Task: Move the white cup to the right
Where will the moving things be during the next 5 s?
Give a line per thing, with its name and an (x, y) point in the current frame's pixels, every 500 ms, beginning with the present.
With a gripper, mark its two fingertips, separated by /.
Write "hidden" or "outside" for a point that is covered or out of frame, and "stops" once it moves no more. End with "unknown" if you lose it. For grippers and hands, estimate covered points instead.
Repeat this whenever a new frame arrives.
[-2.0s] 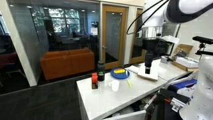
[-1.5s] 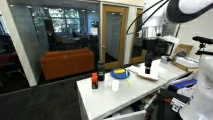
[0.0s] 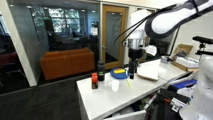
gripper: (134, 72)/(132, 78) (127, 76)/(124, 82) (121, 75)/(116, 80) (116, 72)/(110, 77) (117, 75)/(111, 79) (118, 78)/(113, 83) (118, 81)/(113, 86) (118, 81)/(113, 86) (118, 82)/(113, 87) (116, 84)/(111, 89) (115, 85)/(110, 90)

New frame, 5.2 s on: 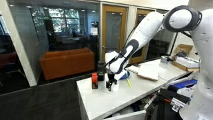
white cup: (115, 86) (115, 86) (114, 87) (115, 86) (115, 85) (118, 83) (122, 79) (125, 79) (128, 78) (133, 77) (138, 79)
gripper: (115, 85)/(110, 90) (114, 87)/(111, 90) (113, 89)/(112, 89) (113, 88)/(113, 88) (113, 86)/(113, 86) (116, 83)/(116, 83) (120, 79)/(119, 79) (122, 78)/(122, 78) (125, 77)/(125, 77) (130, 76)/(130, 76) (136, 79)/(136, 79)

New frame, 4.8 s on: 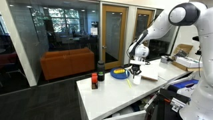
gripper: (134, 78)/(134, 78) (136, 78)/(136, 78) (133, 78)/(133, 78) (132, 78)/(132, 78) (134, 78)/(134, 78) (136, 78)/(136, 78) (136, 78)/(136, 78) (139, 80)/(136, 79) (140, 76)/(136, 75) (139, 69)/(135, 68) (137, 64)/(131, 64)

